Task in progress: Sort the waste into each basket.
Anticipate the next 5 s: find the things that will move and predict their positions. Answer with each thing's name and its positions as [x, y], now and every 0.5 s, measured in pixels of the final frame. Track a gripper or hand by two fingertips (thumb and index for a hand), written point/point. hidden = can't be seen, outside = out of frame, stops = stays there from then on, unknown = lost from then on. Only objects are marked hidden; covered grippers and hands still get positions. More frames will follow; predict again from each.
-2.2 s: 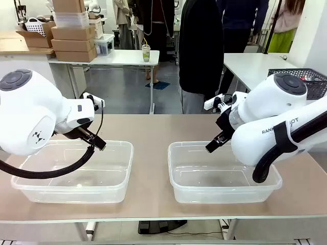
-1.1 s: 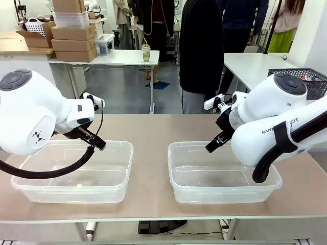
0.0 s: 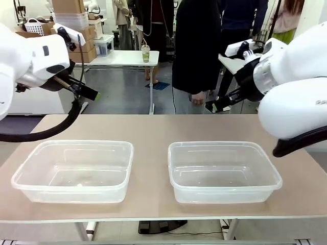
dented red cola can: hidden hidden hidden [261, 129] [261, 129] hidden hidden hidden hidden [245, 127] [243, 127]
crushed red soda can: hidden hidden hidden [251, 129] [251, 129] hidden hidden hidden [255, 128] [256, 126] [258, 125]
crushed black Pepsi can: hidden hidden hidden [230, 119] [230, 119] hidden hidden hidden hidden [262, 118] [260, 118]
hand on the left: [203, 101]/[200, 105] [190, 103]/[187, 108] [177, 106]/[174, 111] [164, 108]/[161, 113] [173, 111]/[169, 116] outside outside outside outside outside outside
hand on the right: outside outside outside [258, 104]/[266, 102] [259, 99]/[267, 106] [257, 122]/[260, 126] [259, 120]/[261, 125] outside [259, 118]/[265, 122] [259, 113]/[269, 119] [256, 114]/[269, 123]
robot's left gripper: [97, 96]/[76, 83] [94, 101]/[78, 103] [24, 72]/[19, 98] [29, 72]/[24, 99] [28, 84]/[18, 107] [5, 135]/outside [8, 135]/outside [30, 150]/[5, 152] [41, 150]/[17, 150] [43, 153]/[19, 153] [42, 163]/[25, 163]
robot's right gripper: [236, 98]/[214, 107] [241, 106]/[228, 93] [290, 87]/[292, 57] [277, 98]/[274, 70] [261, 104]/[252, 79] [162, 154]/[137, 142] [164, 157]/[138, 147] [150, 174]/[121, 169] [143, 171]/[116, 167] [146, 173]/[120, 169] [137, 173]/[120, 171]

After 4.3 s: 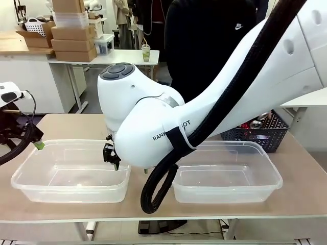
clear plastic bin: [75, 171] [75, 171] [75, 171] [73, 171] [71, 165] [72, 142] [82, 137] [118, 137] [155, 138] [156, 139] [157, 140]
dented red cola can: [245, 127] [244, 127] [242, 127] [240, 129] [240, 131] [241, 130] [242, 130] [243, 129] [244, 128] hidden hidden
crushed red soda can: [255, 127] [257, 126] [259, 125] [255, 126] [253, 126] [258, 122] [258, 118] [258, 119] [257, 121] [256, 118] [254, 114]
crushed black Pepsi can: [263, 117] [261, 118] [259, 119] [264, 122] [263, 124] [267, 126] [267, 128] stops
hand on the right: [261, 113]/[269, 117] [257, 114]/[269, 121] [254, 114]/[269, 126] [250, 110]/[267, 117] [248, 112]/[262, 118] [252, 110]/[262, 119] [258, 109]/[269, 119] [253, 109]/[265, 120] [247, 109]/[261, 121] [248, 108]/[260, 119] [248, 106]/[260, 115]
robot's left gripper: [41, 149]/[16, 150] [44, 160]/[20, 160] [38, 165]/[32, 165] [39, 165]/[33, 165] [36, 163]/[35, 163] [36, 124]/[35, 125] [37, 131]/[35, 131] [57, 133]/[56, 133] [102, 133]/[101, 134] [109, 136]/[108, 137] [110, 128]/[109, 128]
robot's right gripper: [144, 173]/[118, 169] [143, 172]/[118, 169] [132, 174]/[126, 173] [132, 174]/[126, 173] [127, 172]/[126, 172] [139, 139]/[137, 139] [138, 141]/[136, 141] [161, 132]/[160, 132] [209, 135]/[207, 135] [212, 145]/[210, 144] [211, 146]/[209, 146]

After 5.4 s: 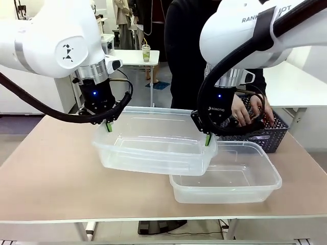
clear plastic bin: [156, 141] [156, 141] [156, 141] [156, 141] [156, 141] [156, 141] [156, 141] [156, 141] [156, 141] [156, 141] [156, 127]
dented red cola can: [244, 124] [231, 113] [177, 76] [178, 105] [178, 134] [179, 134] [183, 149] [182, 153] [186, 155] [187, 156] [184, 141]
crushed red soda can: [255, 117] [247, 110] hidden hidden hidden [158, 121] [153, 138] [150, 144] [150, 147] [150, 148] [149, 134]
crushed black Pepsi can: [265, 127] hidden hidden hidden hidden hidden hidden [161, 99] [162, 131] [163, 139] [162, 126]
hand on the left: [248, 113]/[250, 123] [237, 111]/[235, 118] [176, 69]/[178, 80] [193, 71]/[195, 81] [211, 73]/[212, 83] [174, 97]/[163, 109] [200, 76]/[199, 88] [173, 86]/[168, 101] [165, 94]/[161, 104] [160, 95]/[159, 101] [147, 93]/[149, 103]
hand on the right: [257, 114]/[271, 125] [247, 100]/[257, 108] [252, 117]/[269, 123] outside outside [244, 124]/[251, 125] outside [239, 95]/[245, 95] [249, 86]/[249, 91] outside outside

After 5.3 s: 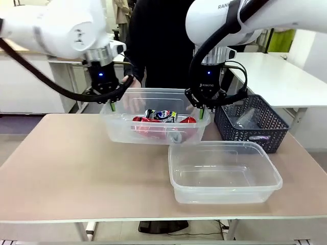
clear plastic bin: [156, 116] [153, 116] [155, 115] [154, 115] [157, 112] [157, 112] [157, 112] [161, 107] [157, 100] [139, 93] [102, 102]
dented red cola can: [181, 129] [177, 129] [179, 128] [179, 127] [182, 124] [182, 124] [182, 124] [185, 118] [175, 111] [146, 104] [99, 114]
crushed red soda can: [148, 124] [147, 122] [149, 121] [149, 122] [153, 120] [152, 120] [153, 120] [156, 116] [151, 109] [133, 101] [97, 109]
crushed black Pepsi can: [161, 116] [158, 116] [160, 114] [160, 114] [162, 111] [162, 112] [162, 112] [166, 107] [168, 104] hidden hidden
hand on the left: [138, 92]/[143, 106] [129, 90]/[137, 108] [131, 89]/[138, 108] [132, 89]/[139, 108] [133, 86]/[143, 109] [129, 87]/[143, 109] [129, 87]/[143, 109] [135, 83]/[147, 104] [133, 78]/[143, 95] [118, 73]/[126, 83] [109, 70]/[117, 75]
hand on the right: [197, 95]/[187, 109] [192, 94]/[181, 112] [193, 93]/[181, 110] [193, 93]/[181, 110] [196, 88]/[184, 108] [195, 88]/[183, 108] [195, 88]/[183, 108] [198, 84]/[187, 104] [191, 79]/[182, 100] [170, 75]/[165, 99] [173, 73]/[169, 91]
robot's left gripper: [113, 111]/[112, 112] [115, 111]/[114, 111] [115, 109]/[114, 109] [123, 107]/[106, 109] [127, 93]/[103, 96] [125, 94]/[100, 99] [125, 98]/[102, 102] [126, 98]/[102, 102] [108, 90]/[81, 97] [104, 134]/[74, 134] [114, 139]/[84, 139]
robot's right gripper: [203, 120]/[201, 120] [198, 118]/[196, 118] [199, 117]/[198, 117] [207, 116]/[191, 115] [212, 95]/[191, 91] [216, 88]/[193, 79] [216, 91]/[192, 83] [216, 90]/[192, 82] [250, 70]/[225, 58] [306, 118]/[278, 124] [306, 124]/[279, 128]

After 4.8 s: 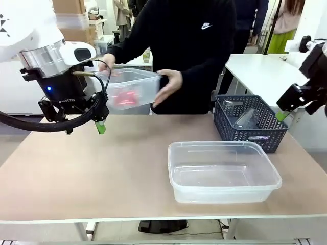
clear plastic bin: [128, 88] [63, 123] stops
clear plastic bin: [223, 172] [223, 172] [223, 172] [223, 172] [223, 172] [223, 172] [223, 172] [221, 169] [218, 144] [204, 132] [183, 129]
dented red cola can: [129, 99] [55, 137] [52, 138] stops
crushed red soda can: [123, 96] [59, 129] [63, 126] stops
small bottle with blue cap and pink label: [259, 137] [259, 137] [259, 137] [259, 137] [259, 137] [258, 133] [253, 116] [248, 123] [250, 125] [252, 126] [255, 127]
crumpled clear plastic bottle: [246, 119] [246, 119] [246, 119] [245, 120] [243, 121] hidden [247, 122] [256, 120] hidden hidden hidden
hand on the left: [109, 70]/[117, 75] outside outside outside [242, 112]/[239, 119] [252, 123]/[249, 131] [246, 109]/[242, 118] [250, 116]/[237, 126] [243, 113]/[236, 125] outside outside
hand on the right: [158, 72]/[155, 99] [195, 76]/[191, 81] [206, 77]/[204, 81] [229, 87]/[235, 95] [238, 112]/[254, 121] [242, 107]/[256, 111] [244, 104]/[254, 111] [242, 103]/[258, 112] [241, 103]/[254, 112] [244, 109]/[256, 116] [249, 118]/[261, 121]
robot's left gripper: [102, 132]/[72, 132] [161, 172]/[132, 174] [185, 181]/[157, 187] [187, 176]/[160, 182] [186, 173]/[159, 179] [174, 179]/[170, 179] [176, 177]/[167, 179] [172, 178]/[171, 178] [163, 161]/[161, 161] [161, 152]/[159, 152] [149, 143]/[147, 143]
robot's right gripper: [307, 113]/[279, 118] [310, 156]/[281, 157] [311, 163]/[282, 163] [298, 166]/[271, 166] [277, 171]/[251, 171] [267, 166]/[264, 166] [271, 168]/[262, 168] [265, 169]/[264, 169] [270, 144]/[269, 144] [269, 127]/[267, 127] [256, 130]/[255, 130]

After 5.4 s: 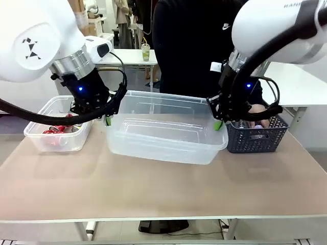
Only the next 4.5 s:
clear plastic bin: [166, 127] [161, 131] [158, 132] stops
small bottle with blue cap and pink label: [257, 128] [249, 121] [238, 109] [225, 94] [165, 55] [183, 107] [194, 139] stops
crumpled clear plastic bottle: [244, 125] hidden hidden hidden hidden hidden hidden hidden [166, 137] [168, 140]
tall clear plastic bottle: hidden hidden hidden hidden hidden hidden hidden hidden [188, 63] [150, 99]
hand on the left: outside outside outside outside [155, 55]/[174, 69] [181, 58]/[189, 77] [198, 58]/[198, 79] [199, 53]/[201, 73] [187, 42]/[190, 62] [162, 79]/[159, 94]
hand on the right: [252, 125]/[266, 126] [244, 113]/[253, 116] [242, 105]/[248, 110] [245, 100]/[250, 106] [245, 115]/[256, 115] outside outside outside [197, 64]/[202, 81] [206, 78]/[206, 89]
robot's left gripper: [111, 124]/[110, 124] [105, 131]/[103, 131] stops
robot's right gripper: [218, 130]/[217, 130] [211, 133]/[209, 133] stops

